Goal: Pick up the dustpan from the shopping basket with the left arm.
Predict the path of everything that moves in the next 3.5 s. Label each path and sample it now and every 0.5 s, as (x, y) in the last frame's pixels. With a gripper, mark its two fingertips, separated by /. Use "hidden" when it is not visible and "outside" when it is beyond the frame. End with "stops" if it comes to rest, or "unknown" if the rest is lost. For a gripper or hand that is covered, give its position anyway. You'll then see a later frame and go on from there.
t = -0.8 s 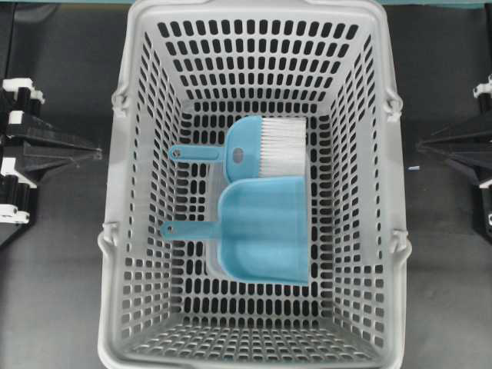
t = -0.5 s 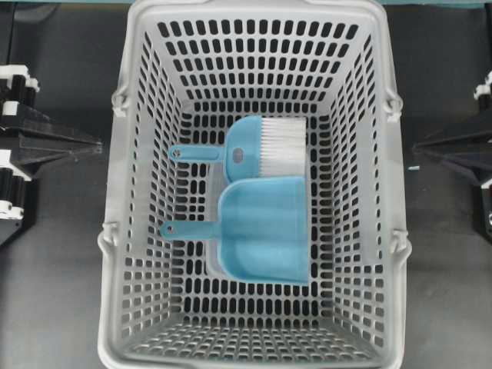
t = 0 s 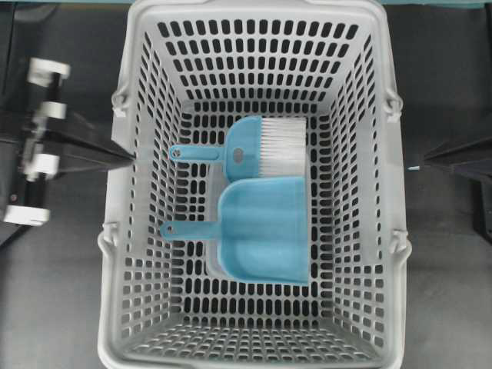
blue dustpan: (248, 230) (248, 230) (248, 230) (248, 231) (252, 232) (260, 221) (262, 213) (264, 205)
robot's left gripper: (144, 160)/(143, 166) (183, 176)/(181, 187) (213, 198)/(200, 256) (216, 213)/(207, 265) (215, 226)/(213, 247) (224, 203)/(222, 227) (220, 194)/(217, 220) (218, 194)/(215, 220)
robot's right gripper: (444, 167)/(443, 155) (450, 196)/(446, 128) (462, 195)/(457, 126) (473, 195)/(468, 128) stops

